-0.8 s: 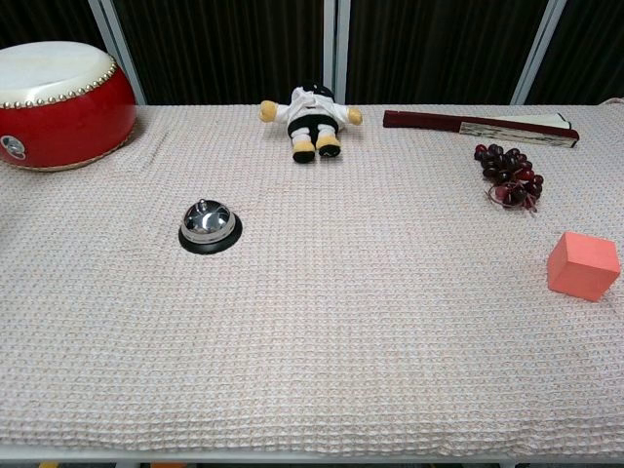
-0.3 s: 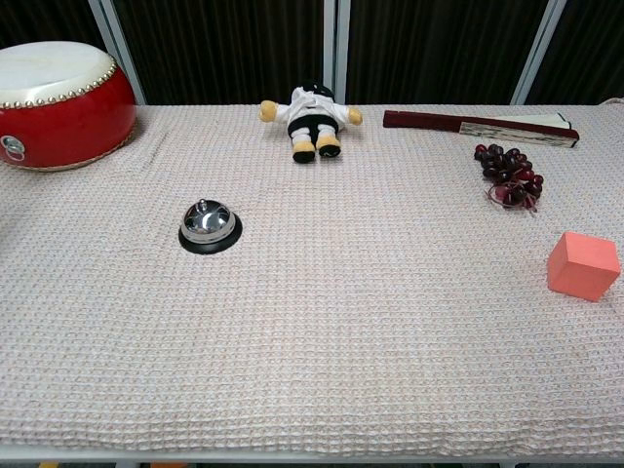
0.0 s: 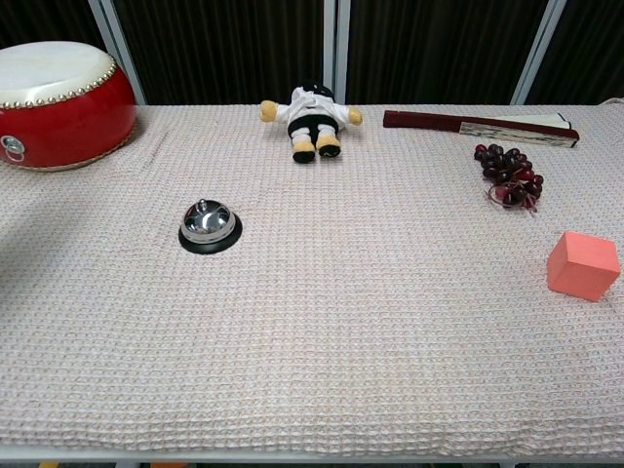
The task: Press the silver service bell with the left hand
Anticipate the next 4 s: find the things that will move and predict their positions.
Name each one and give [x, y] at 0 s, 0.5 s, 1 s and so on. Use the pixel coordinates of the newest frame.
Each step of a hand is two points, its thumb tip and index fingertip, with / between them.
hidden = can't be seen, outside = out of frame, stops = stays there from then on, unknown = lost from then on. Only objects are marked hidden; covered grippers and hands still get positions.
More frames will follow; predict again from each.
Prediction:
left robot hand: outside [218, 235]/[232, 137] [250, 234]/[252, 150] [261, 243]/[258, 173] [265, 256]/[264, 185] [268, 257]/[267, 183] [266, 258]/[265, 185] [263, 267]/[263, 194] [260, 272]/[262, 198]

